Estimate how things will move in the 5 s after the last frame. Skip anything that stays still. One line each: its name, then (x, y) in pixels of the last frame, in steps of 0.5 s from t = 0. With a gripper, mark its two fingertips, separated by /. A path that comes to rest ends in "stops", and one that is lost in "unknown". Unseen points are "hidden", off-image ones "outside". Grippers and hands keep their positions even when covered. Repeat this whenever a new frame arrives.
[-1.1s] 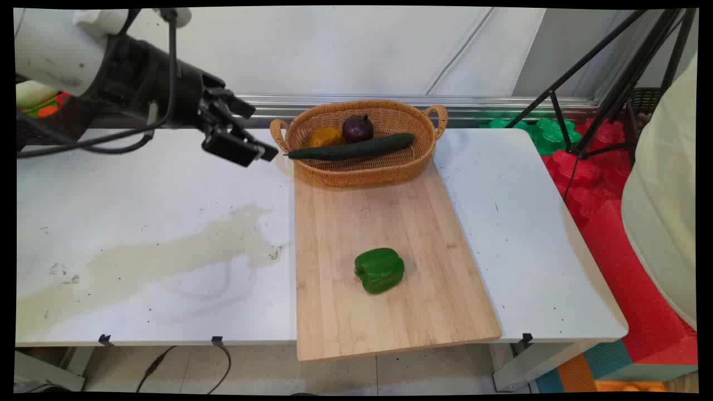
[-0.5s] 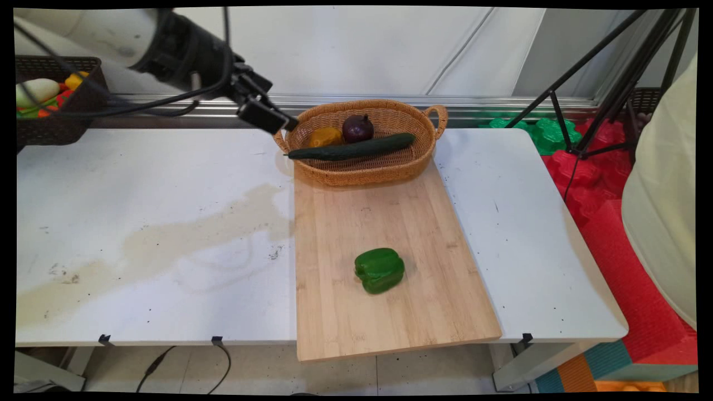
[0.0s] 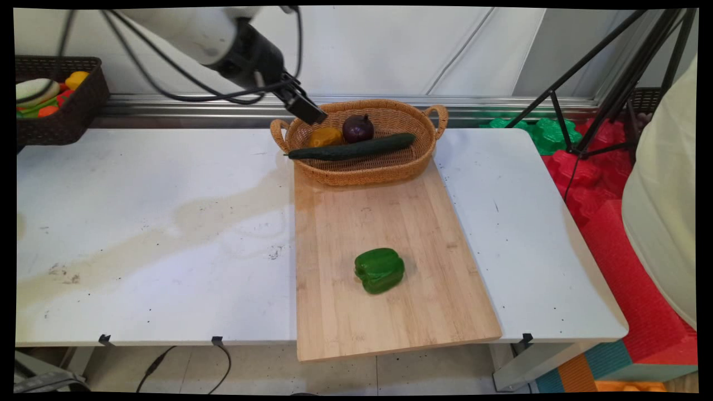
dark green cucumber: (351, 148) (351, 148) (351, 148) (352, 149) (353, 150) (354, 143) (352, 128) (342, 129) (327, 146) (329, 154) (344, 171)
black robot gripper: (323, 118)/(300, 88) (346, 136)/(329, 109) (360, 150)/(348, 124) (365, 155)/(356, 132) (365, 155)/(358, 138) (366, 147)/(359, 133) (362, 133)/(355, 119) (352, 134)/(345, 119) (340, 152)/(332, 136) (343, 161)/(335, 145) (357, 179)/(349, 162)

